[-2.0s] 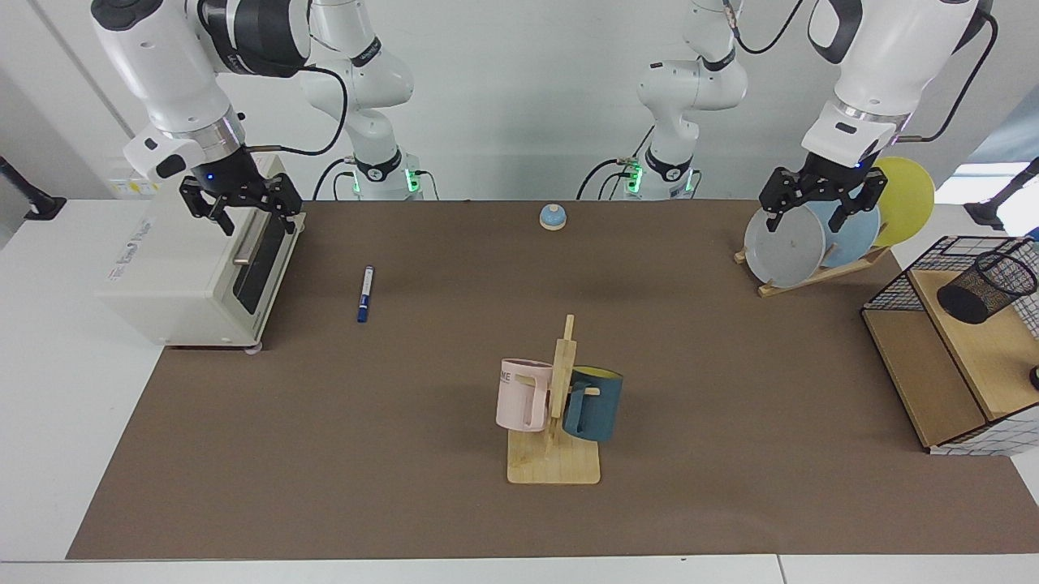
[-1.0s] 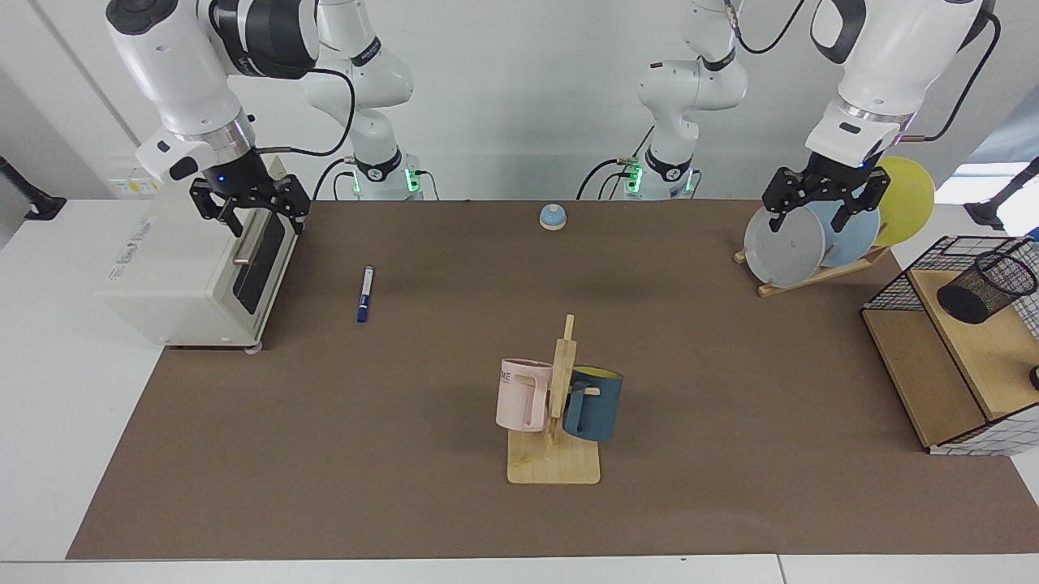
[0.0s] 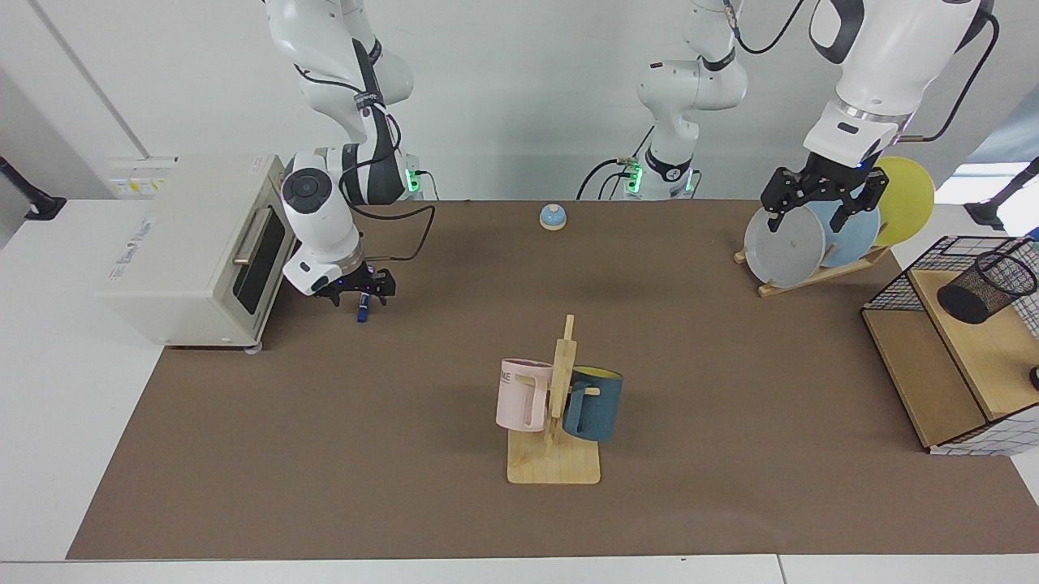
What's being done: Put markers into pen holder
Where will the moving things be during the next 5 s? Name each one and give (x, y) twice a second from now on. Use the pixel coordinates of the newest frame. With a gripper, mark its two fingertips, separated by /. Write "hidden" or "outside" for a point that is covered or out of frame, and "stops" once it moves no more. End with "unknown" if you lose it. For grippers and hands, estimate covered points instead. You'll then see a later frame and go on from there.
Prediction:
blue and white marker: (365, 294) (365, 294) (365, 294) (384, 291) (425, 277) (485, 253) (541, 235) (572, 224) (591, 224) (597, 224) (601, 223)
robot's left gripper: (774, 229)/(833, 228) (774, 229)/(833, 228) (774, 229)/(833, 228) (772, 226)/(830, 226) (756, 232)/(813, 239) (728, 226)/(775, 259) (680, 217)/(704, 259) (643, 198)/(658, 240) (627, 181)/(641, 223) (604, 182)/(619, 221) (603, 196)/(611, 218)
robot's right gripper: (341, 304)/(384, 302) (338, 304)/(378, 306) (362, 307)/(370, 307) (373, 304)/(380, 306) (407, 287)/(412, 291) (473, 262)/(477, 267) (527, 244)/(530, 250) (555, 232)/(558, 238) (574, 232)/(576, 238) (584, 231)/(586, 237) (584, 230)/(586, 236)

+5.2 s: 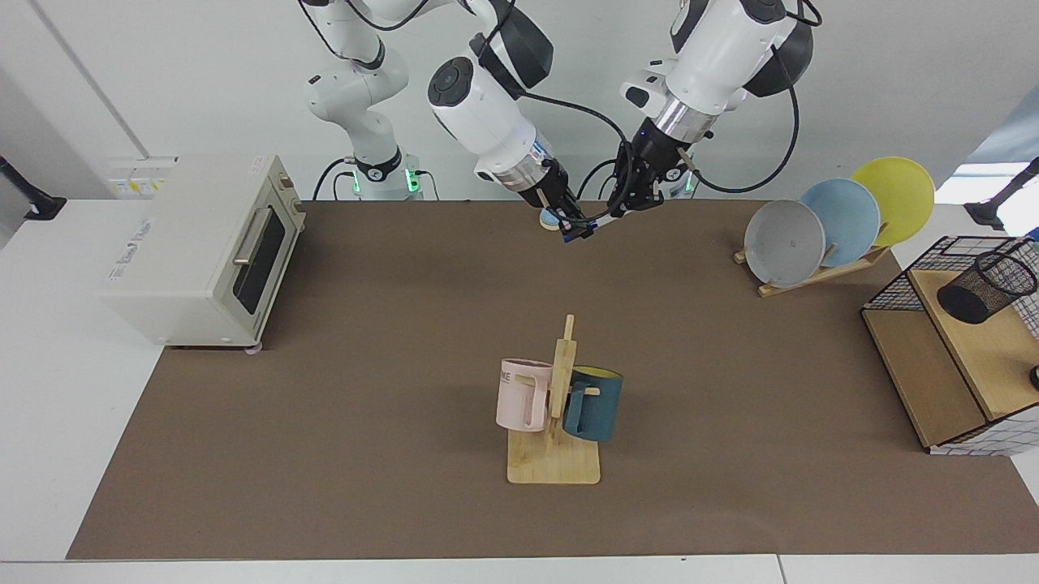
blue and white marker: (602, 222) (601, 222) (602, 221) (680, 236) (800, 247) (920, 240) (1015, 231) (1033, 230) (1020, 239) (1005, 259) (996, 276)
robot's left gripper: (611, 208)/(614, 216) (617, 208)/(622, 221) (620, 212)/(623, 219) (686, 224)/(691, 231) (821, 234)/(828, 240) (944, 215)/(954, 221) outside outside outside (1034, 228)/outside (1016, 236)/outside
robot's right gripper: (586, 228)/(589, 234) (583, 230)/(585, 236) (583, 227)/(587, 237) (522, 228)/(546, 256) (378, 243)/(425, 254) (269, 246)/(326, 244) (249, 233)/(308, 227) stops

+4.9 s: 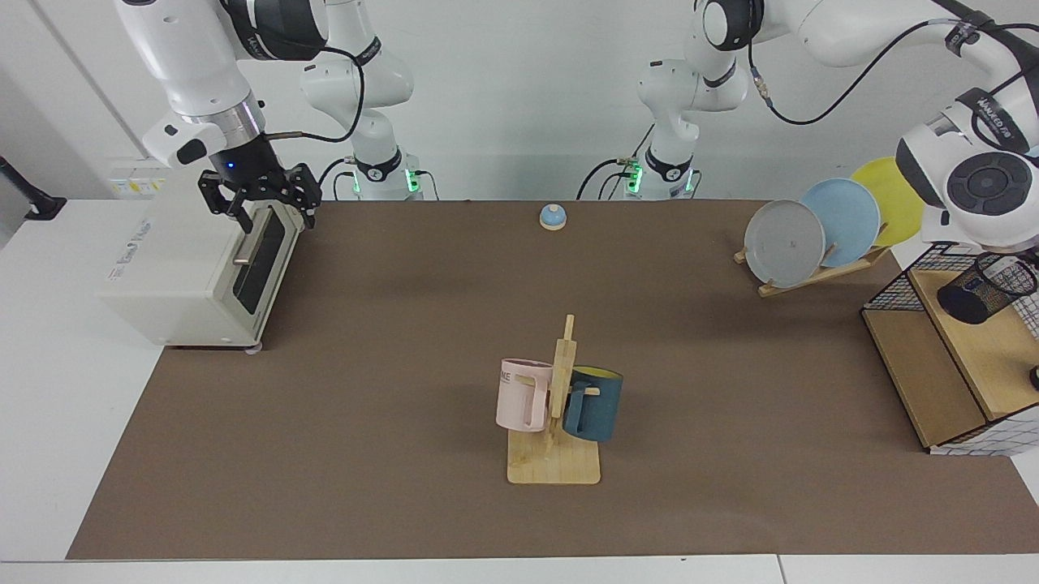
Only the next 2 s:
robot's left gripper: (1013, 243)/(1035, 259) (986, 236)/outside (856, 273)/(912, 302) (754, 277)/(810, 287) (774, 232)/(830, 234)

